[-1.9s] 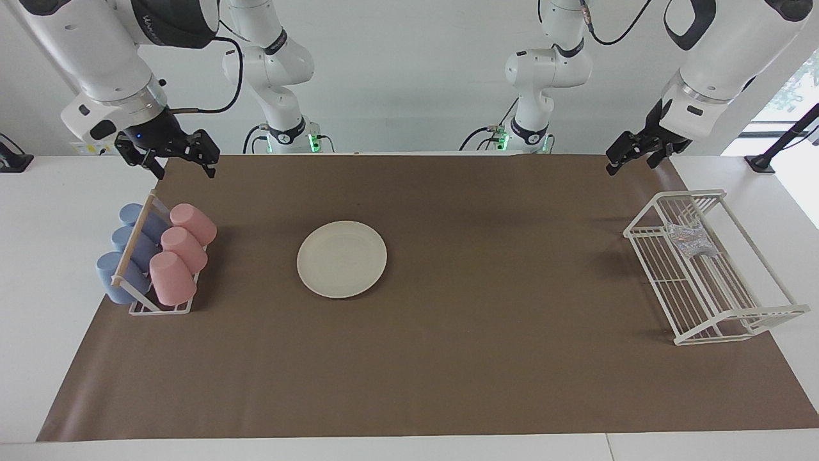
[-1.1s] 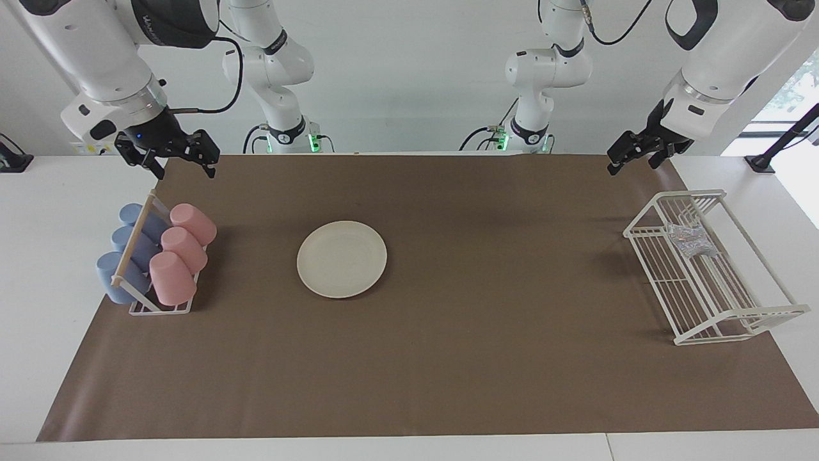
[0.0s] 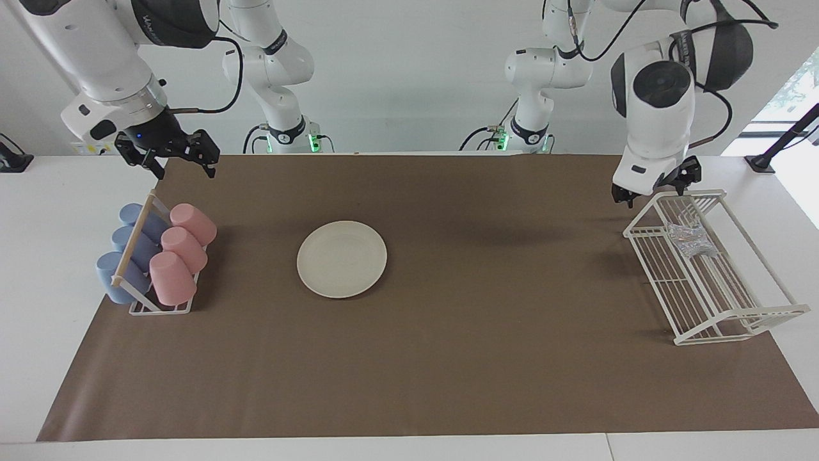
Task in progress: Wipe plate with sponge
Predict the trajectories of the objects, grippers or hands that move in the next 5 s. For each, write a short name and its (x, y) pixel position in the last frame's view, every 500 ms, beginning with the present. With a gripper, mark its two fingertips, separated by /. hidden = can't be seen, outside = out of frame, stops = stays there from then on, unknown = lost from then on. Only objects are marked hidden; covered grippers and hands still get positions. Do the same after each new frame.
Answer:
silver mesh sponge: (692, 241) (692, 241) (692, 241) (696, 241) (690, 238) (669, 231) (625, 195) (580, 169) (524, 159) (495, 154) (486, 147)
robot's left gripper: (634, 207)/(680, 194) (654, 240)/(698, 227) (662, 243)/(704, 228) (679, 241)/(691, 235) (681, 239)/(683, 238) (649, 216)/(651, 215) (623, 181)/(624, 180) (577, 156)/(578, 157) (534, 147)/(534, 147) (513, 145)/(513, 146) (501, 139)/(501, 141)
robot's right gripper: (163, 176)/(210, 175) (163, 176)/(210, 175) (164, 176)/(211, 175) (165, 176)/(212, 176) (192, 170)/(236, 179) (221, 158)/(261, 173) (289, 136)/(316, 161) (355, 128)/(368, 157) (423, 122)/(429, 152) (470, 119)/(473, 149) (485, 127)/(489, 154)

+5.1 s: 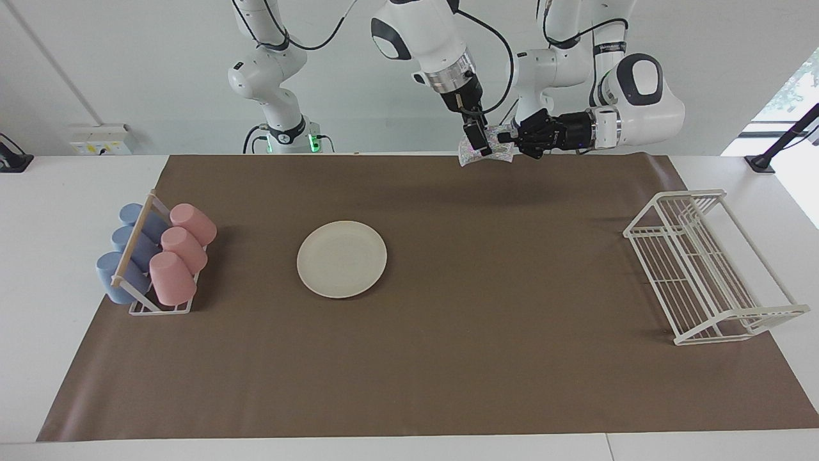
silver mesh sponge: (485, 146) (485, 146) (485, 146) (481, 148) (435, 182) (375, 225) (351, 243) (338, 251) (350, 250) (341, 254) (328, 257)
robot's left gripper: (501, 139)/(501, 141) (501, 138)/(501, 139) (500, 137)/(500, 139) (501, 136)/(501, 143) (520, 133)/(525, 157) (557, 152)/(570, 170) (587, 164)/(612, 175) (613, 168)/(649, 172) (627, 160)/(669, 160) (635, 166)/(678, 164) (630, 172)/(672, 170)
robot's right gripper: (485, 128)/(488, 155) (480, 129)/(485, 156) (482, 144)/(484, 151) (480, 148)/(481, 151) (433, 174)/(434, 177) (361, 239)/(362, 241) (344, 249)/(346, 251) (317, 259)/(319, 261) (354, 250)/(356, 252) (329, 260)/(331, 262) (329, 261)/(331, 263)

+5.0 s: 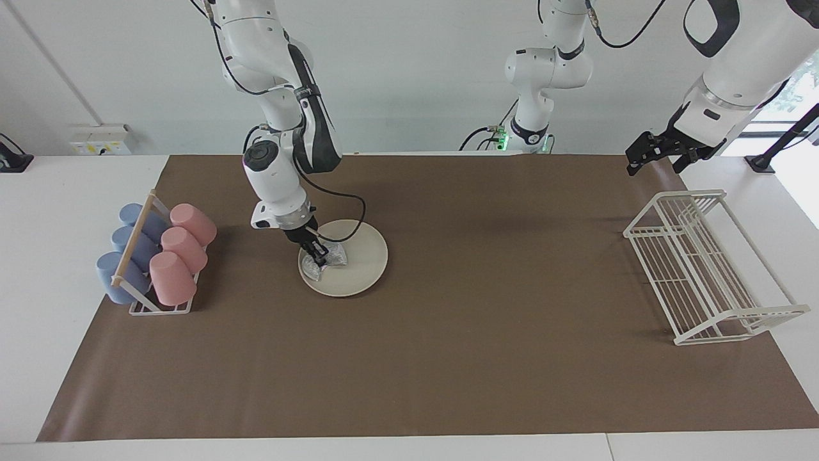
silver mesh sponge: (324, 259) (369, 243) (382, 209) (400, 186) (440, 168) (459, 160) (459, 160) (459, 159) (460, 158) (465, 157) (485, 169)
robot's left gripper: (630, 172)/(672, 170) (641, 175)/(682, 172) (653, 184)/(693, 180) (554, 186)/(589, 189) (497, 160)/(518, 173) (478, 151)/(495, 171) (473, 147)/(483, 164) (479, 155)/(479, 156) (480, 153)/(481, 154) (483, 153)/(483, 154) (501, 164)/(502, 164)
robot's right gripper: (325, 262)/(327, 264) (363, 248)/(365, 250) (373, 234)/(374, 236) (395, 175)/(396, 178) (454, 155)/(455, 158) (457, 159)/(457, 162) (457, 159)/(457, 162) (456, 160)/(457, 163) (457, 159)/(458, 162) (451, 152)/(456, 171) (401, 177)/(427, 195)

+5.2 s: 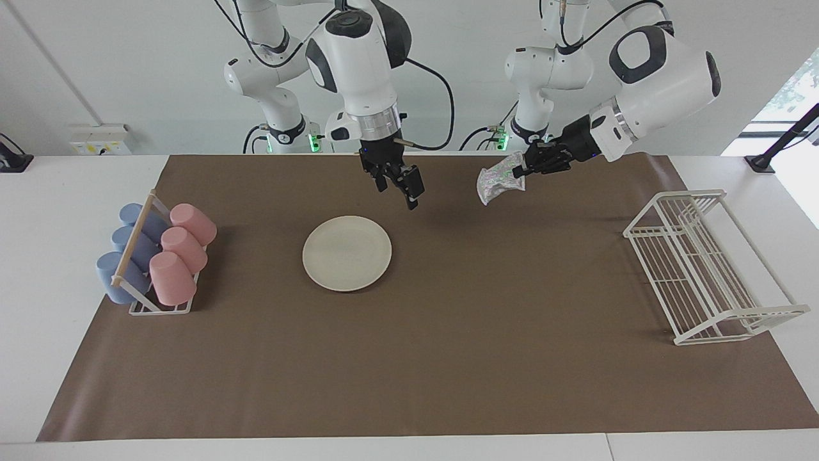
silver mesh sponge: (500, 181) (579, 194) (674, 198) (736, 219) (730, 247) (711, 250) (704, 246) stops
robot's left gripper: (521, 176)/(522, 176) (585, 189)/(586, 189) (670, 183)/(672, 182) (735, 211)/(738, 210) (714, 247)/(715, 246) (702, 245)/(704, 244) (691, 246)/(693, 245) (687, 248)/(691, 246) (669, 256)/(704, 237) (662, 252)/(701, 228) (674, 234)/(711, 213)
robot's right gripper: (382, 196)/(411, 211) (345, 223)/(380, 229) (355, 254)/(399, 253) (262, 242)/(308, 232) (224, 194)/(271, 184) (181, 180)/(229, 173) (178, 186)/(227, 180) (168, 187)/(219, 183) (163, 183)/(214, 179) (172, 180)/(221, 175) (176, 177)/(225, 172)

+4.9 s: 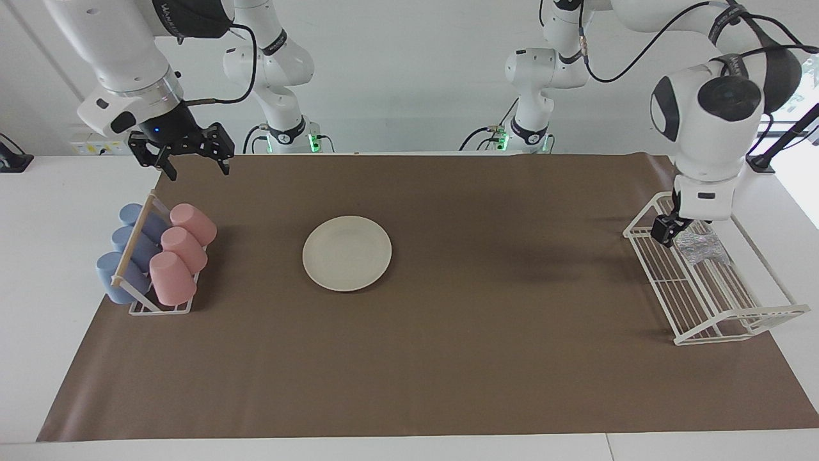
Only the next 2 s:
robot's left gripper: (668, 243)/(705, 221) (654, 184)/(692, 171) (624, 158)/(663, 156) (615, 158)/(657, 153) (616, 159)/(657, 154)

